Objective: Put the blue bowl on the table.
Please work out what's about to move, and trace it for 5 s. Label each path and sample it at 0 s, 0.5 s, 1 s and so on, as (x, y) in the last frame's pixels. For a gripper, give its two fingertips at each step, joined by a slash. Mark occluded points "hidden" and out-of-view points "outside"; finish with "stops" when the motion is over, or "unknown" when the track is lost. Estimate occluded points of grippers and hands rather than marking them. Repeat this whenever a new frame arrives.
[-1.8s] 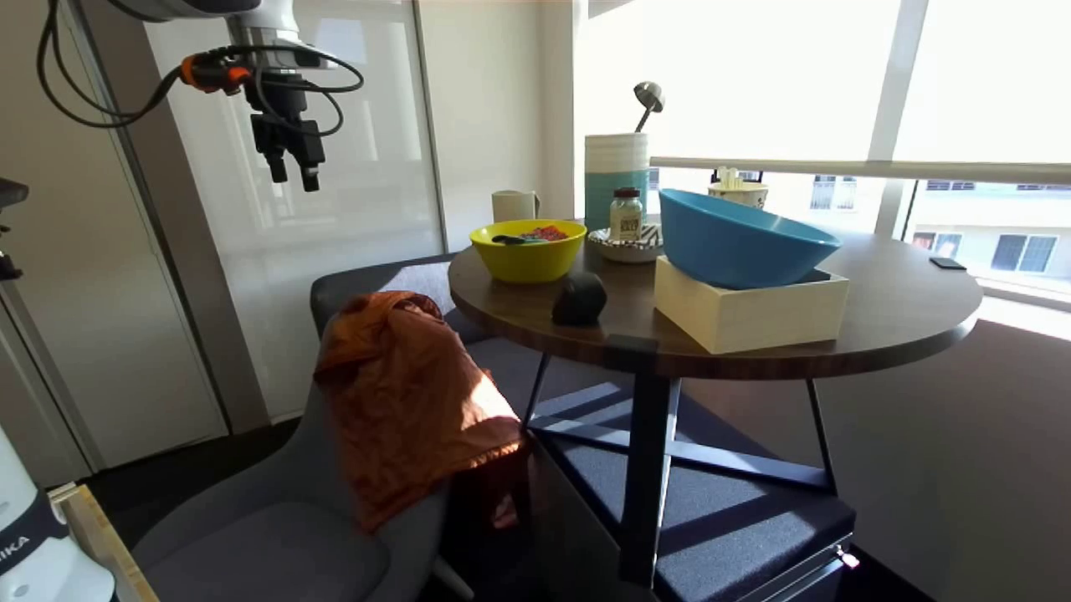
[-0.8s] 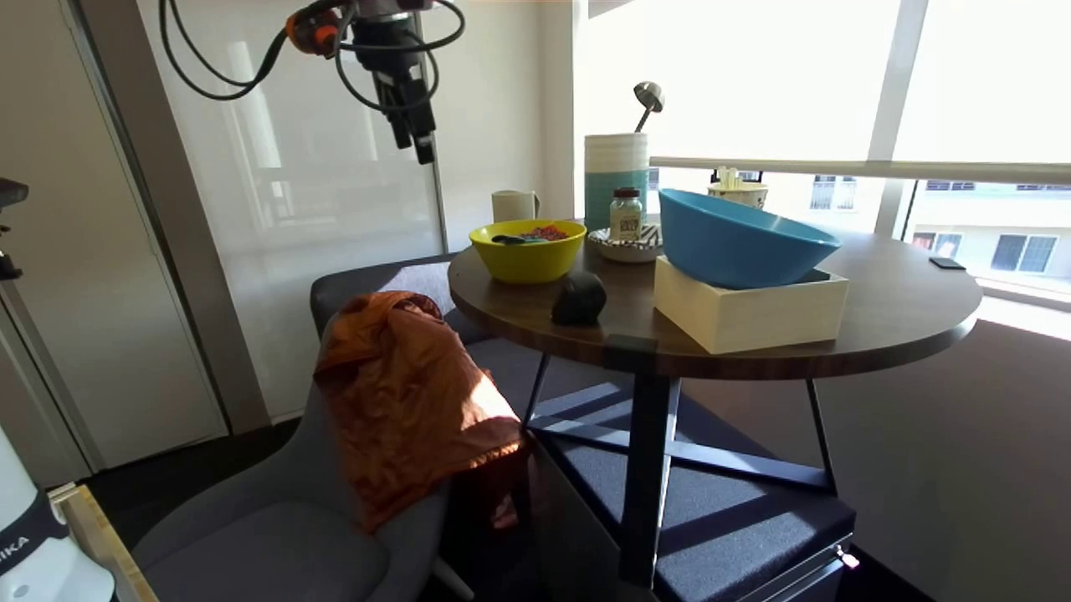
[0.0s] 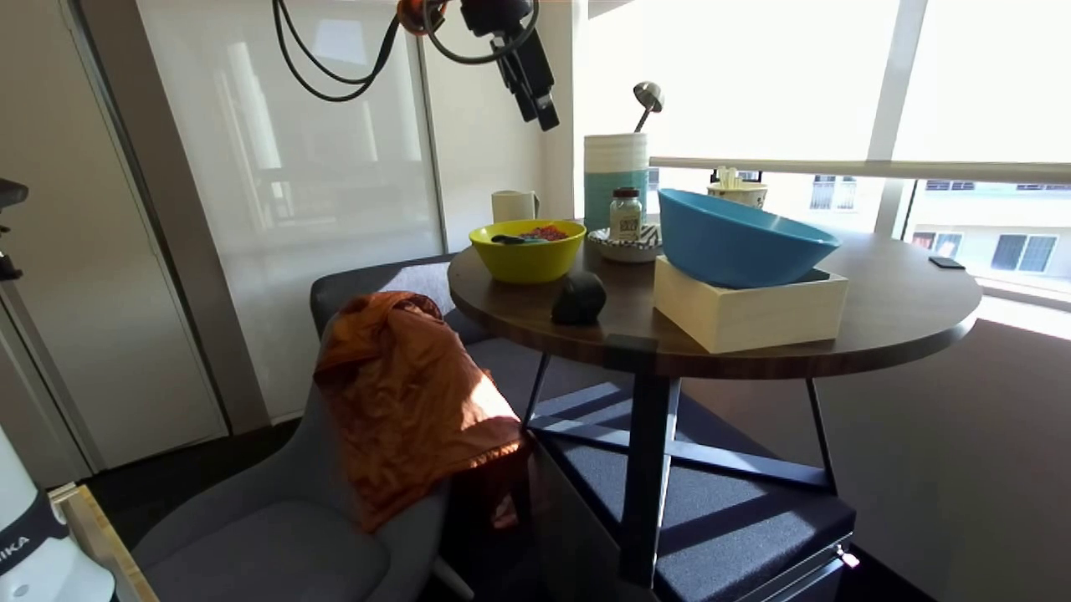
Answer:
blue bowl: (745, 241) (745, 241) (745, 241) (745, 241) (745, 241) (745, 241) (745, 241) (745, 240) (753, 229) (760, 188) (727, 142)
gripper: (551, 127)/(535, 120) (661, 93)/(618, 100) (697, 102)/(646, 114) (694, 132)/(623, 146) (697, 161)/(615, 174) (693, 159)/(607, 181) (669, 190)/(599, 206) (675, 212)/(643, 220) (667, 213)/(662, 215) (691, 161)/(687, 163) (638, 123)/(634, 124)

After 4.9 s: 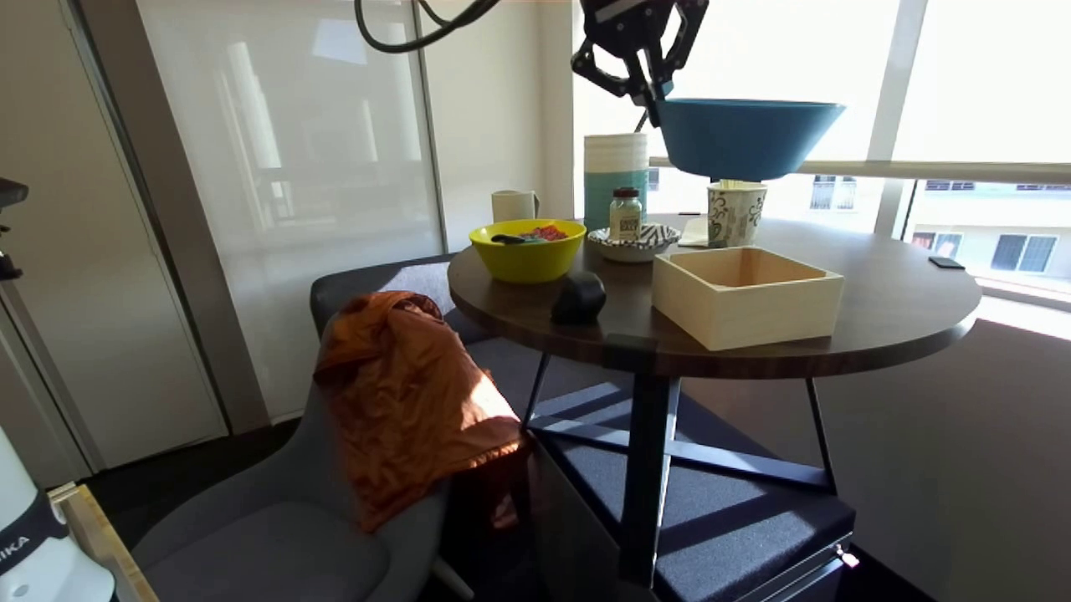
blue bowl: (745, 137) (678, 157) (630, 179) (623, 197) (638, 208) (655, 216) (665, 217) (676, 218) (689, 219) (695, 223) (701, 229)
patterned paper cup: (736, 216) (736, 216) (736, 216) (736, 216) (736, 216) (736, 216) (736, 216) (739, 215) (745, 214) (751, 215) (778, 226)
cream plastic utensils: (730, 204) (730, 204) (730, 204) (730, 204) (730, 204) (730, 204) (730, 204) (733, 203) (744, 200) (753, 201) (794, 229)
gripper: (662, 122)/(658, 124) (594, 144)/(590, 145) (574, 153)/(570, 154) (562, 185)/(559, 186) (584, 195)/(581, 195) (599, 205)/(596, 206) (608, 203)/(605, 204) (617, 205)/(614, 206) (632, 207)/(629, 208) (637, 209)/(633, 210) (646, 210)/(643, 211)

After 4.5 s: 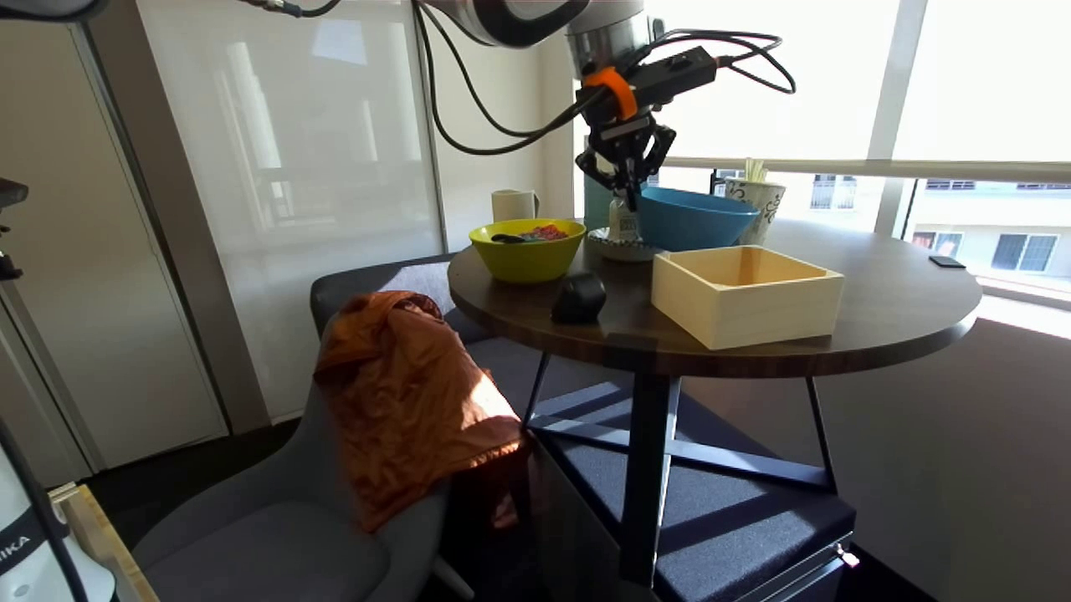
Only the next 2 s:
blue bowl: (694, 222) (701, 229) (707, 235) (707, 240) (704, 245)
patterned paper cup: (750, 214) (776, 225) (803, 236) (813, 241) (813, 241)
cream plastic utensils: (750, 199) (792, 227) (833, 255) (850, 266) (850, 266)
gripper: (636, 209)/(633, 210) (645, 210)/(642, 211) (653, 219)/(650, 220) (647, 228)/(644, 229) (655, 233)/(636, 240)

